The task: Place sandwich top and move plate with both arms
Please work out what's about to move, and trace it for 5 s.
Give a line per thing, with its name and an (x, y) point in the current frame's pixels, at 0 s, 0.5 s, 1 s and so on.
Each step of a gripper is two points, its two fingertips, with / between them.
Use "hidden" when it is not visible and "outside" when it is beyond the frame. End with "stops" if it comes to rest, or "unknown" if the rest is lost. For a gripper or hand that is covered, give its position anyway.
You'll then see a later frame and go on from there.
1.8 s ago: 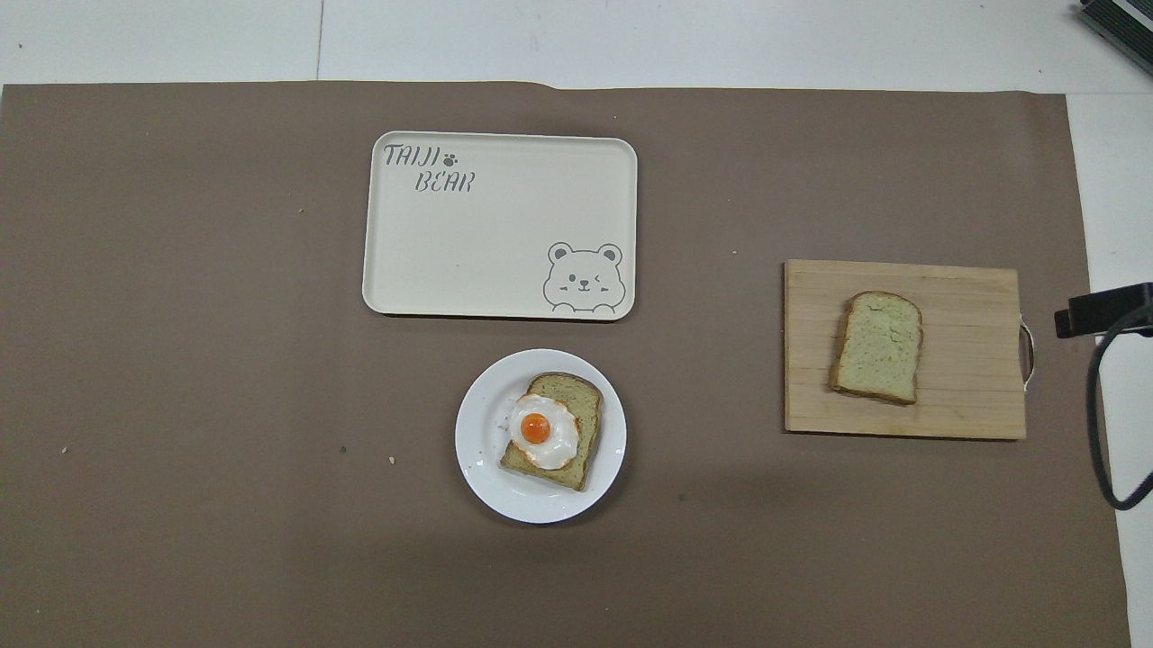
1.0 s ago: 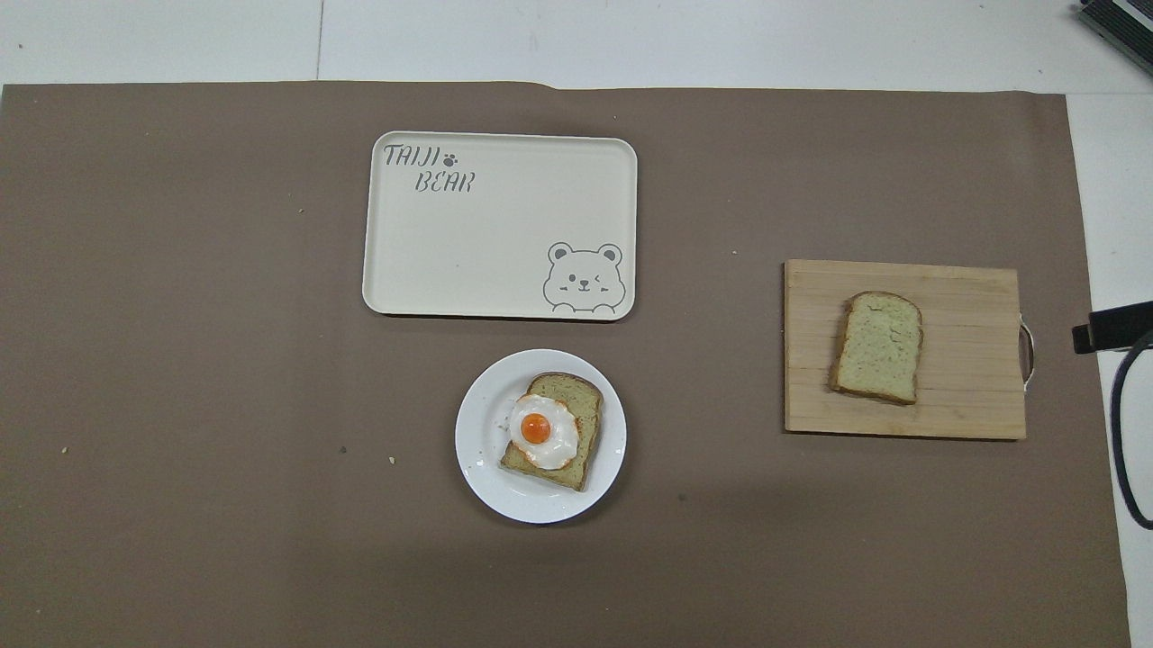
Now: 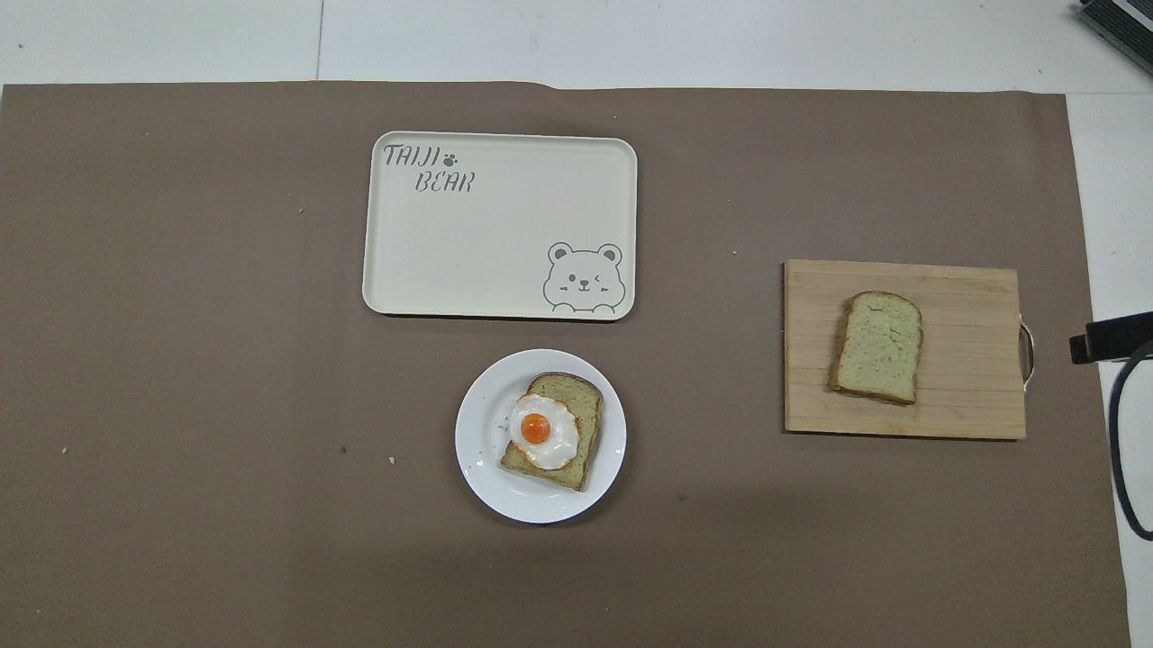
robot's right gripper: outside/(1081, 351) outside/(1081, 353) outside/(1080, 354) outside/(1078, 356) outside/(1078, 357) outside/(1076, 358) outside/(1066, 354) outside/(1055, 351) (1149, 347)/(1045, 350) (1103, 345)/(1007, 348) (1037, 332)/(953, 334)

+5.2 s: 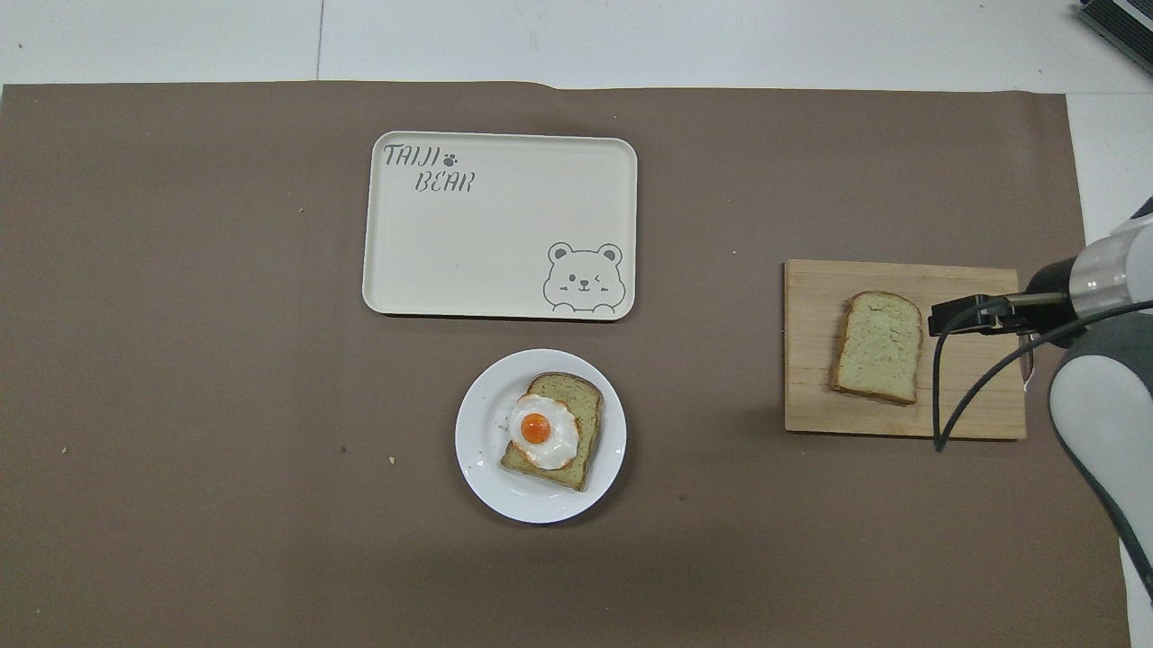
robot's right gripper: (1015, 324)/(934, 325) (966, 312)/(895, 309) (952, 332)/(888, 323) (941, 349)/(882, 335) (939, 357)/(882, 342) (922, 356)/(886, 346) (907, 350)/(903, 349) (906, 349)/(903, 349) (905, 344)/(902, 343) (909, 337)/(906, 337) (911, 327)/(908, 326)

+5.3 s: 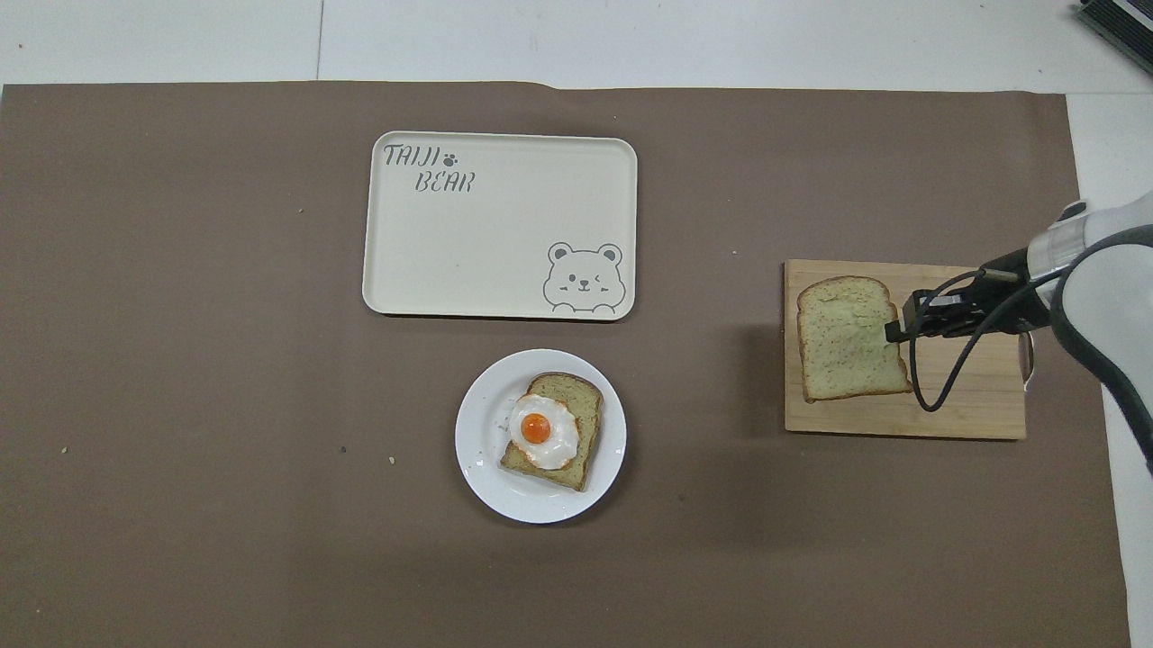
plain bread slice: (848, 338) (808, 346) (673, 374) (589, 401) (536, 423) (530, 427) stops
robot's right gripper: (896, 332)/(893, 332) (825, 344)/(822, 344) (706, 369)/(703, 368) (621, 401)/(618, 400) (580, 417)/(577, 417) (567, 420)/(564, 420) (566, 426)/(563, 426) (606, 411)/(557, 412) (669, 365)/(601, 371) (738, 332)/(666, 338) (824, 313)/(744, 311)

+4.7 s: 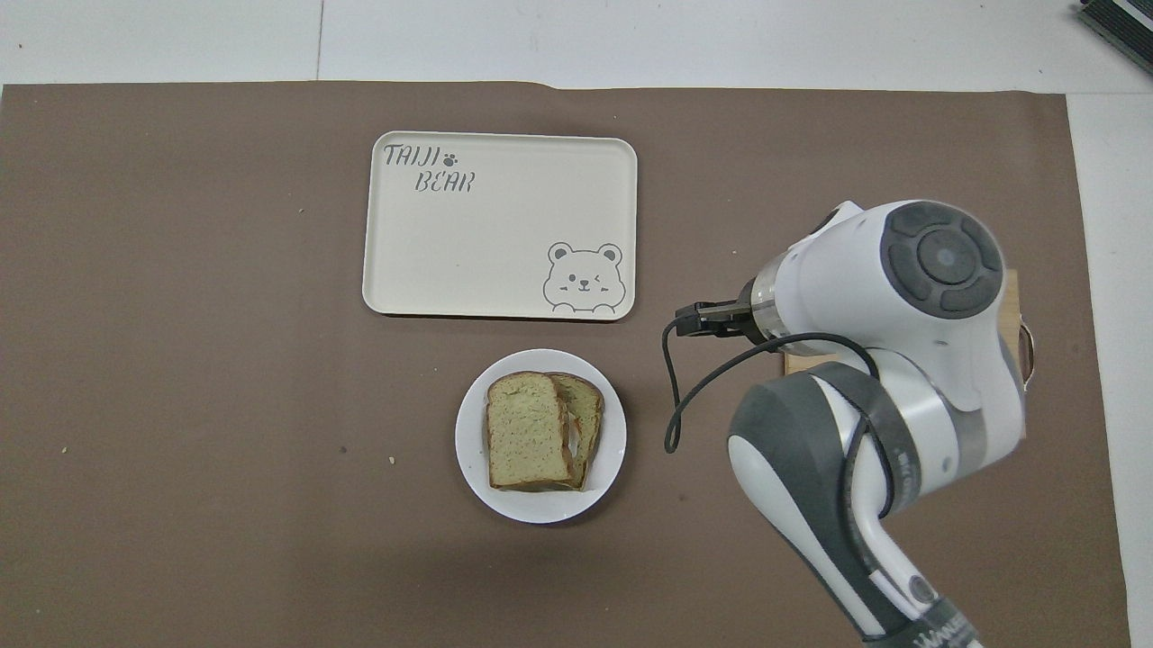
robot's left gripper: outside (32, 396)/outside (115, 428)/outside (266, 410)/(180, 398) (383, 402)/(319, 399) (421, 428)/(374, 423) (444, 444)/(409, 437) (461, 442)/(432, 434) (471, 440)/(443, 432) (474, 438)/(455, 433) (477, 440)/(461, 435)
robot's right gripper: (769, 324)/(694, 327) (861, 311)/(778, 306) (947, 310)/(857, 305) (1012, 307)/(917, 297) (1109, 316)/(1010, 295) outside/(1057, 304) (1150, 328)/(1050, 311) (1151, 328)/(1052, 312) outside/(1062, 317) stops

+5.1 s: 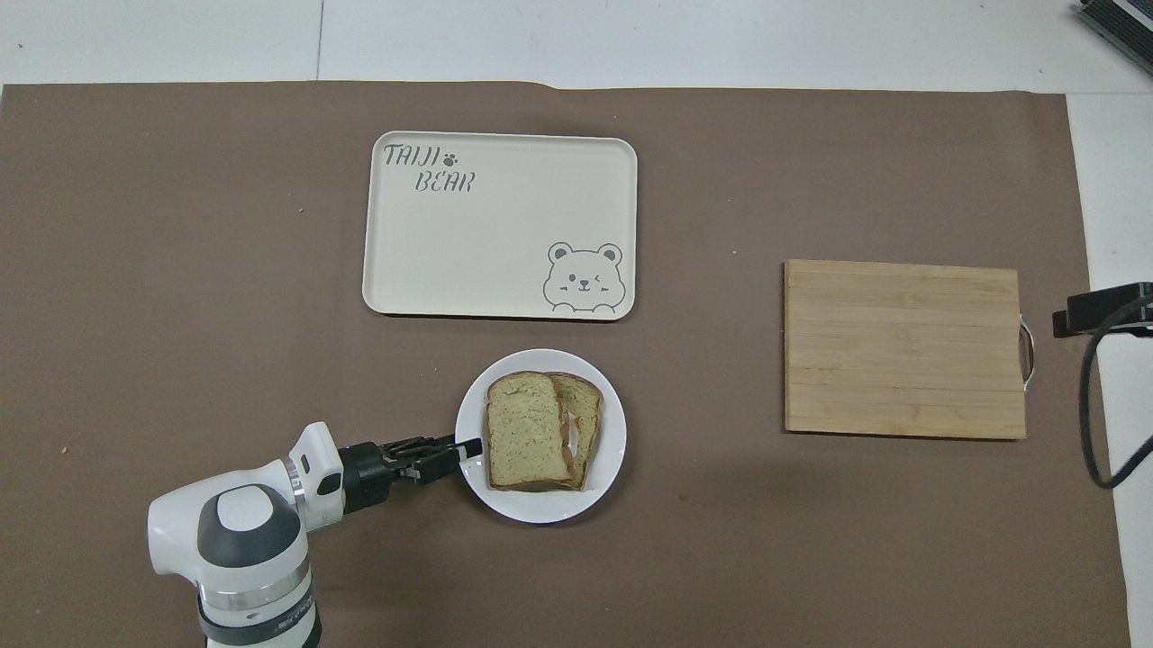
plain bread slice: (528, 430) (528, 430) (532, 434) (540, 441) (555, 449) (558, 433) (520, 337) (452, 255) (465, 223) (481, 205) (490, 205)
round white plate: (541, 436) (541, 436) (544, 437) (550, 441) (564, 449) (568, 434) (535, 341) (468, 261) (479, 229) (493, 211) (501, 211)
sandwich base bread slice: (553, 432) (553, 432) (557, 434) (565, 437) (578, 446) (583, 430) (551, 339) (484, 258) (495, 227) (508, 209) (515, 209)
fried egg: (542, 432) (542, 432) (546, 434) (554, 439) (568, 448) (571, 432) (538, 339) (470, 258) (482, 225) (496, 208) (504, 209)
robot's left gripper: (479, 441)/(462, 436) (481, 443)/(472, 440) (478, 440)/(476, 440) (484, 444)/(483, 444) (502, 453)/(501, 452) (499, 431)/(498, 430) (459, 340)/(458, 340) (396, 253)/(396, 254) (418, 214)/(417, 215) (439, 215)/(438, 215) (435, 218)/(425, 222)

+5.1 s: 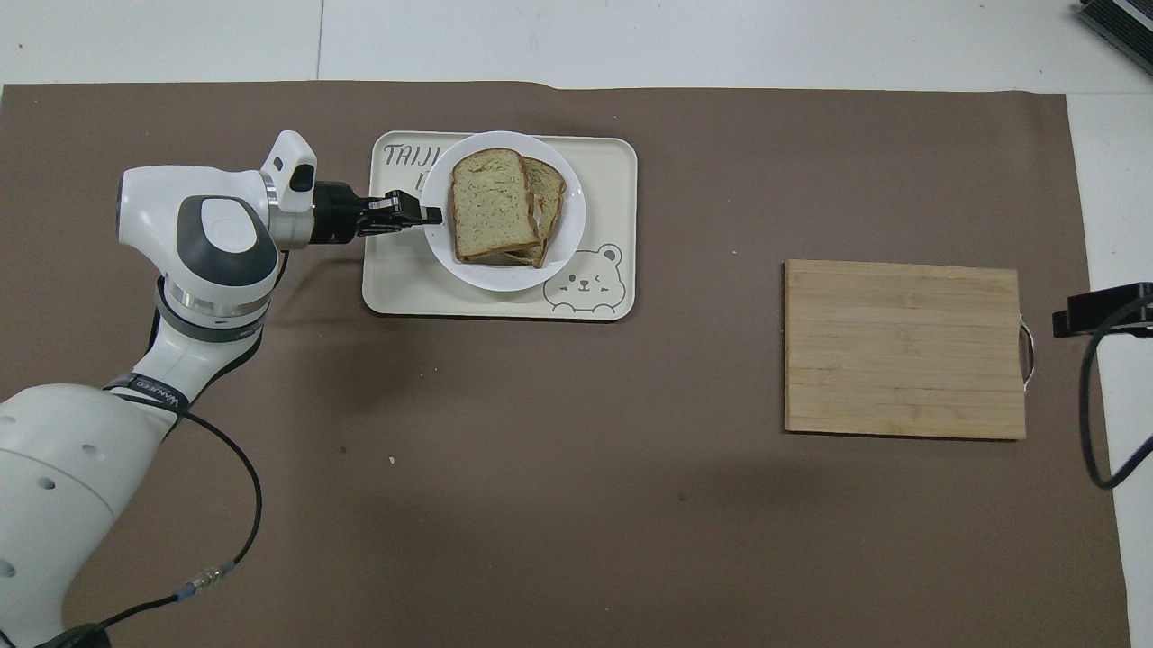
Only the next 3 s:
robot's left gripper: (430, 213)/(412, 221) (364, 197)/(301, 192) (178, 177)/(83, 162) (50, 268)/outside (38, 338)/outside (30, 340)/outside (10, 350)/outside

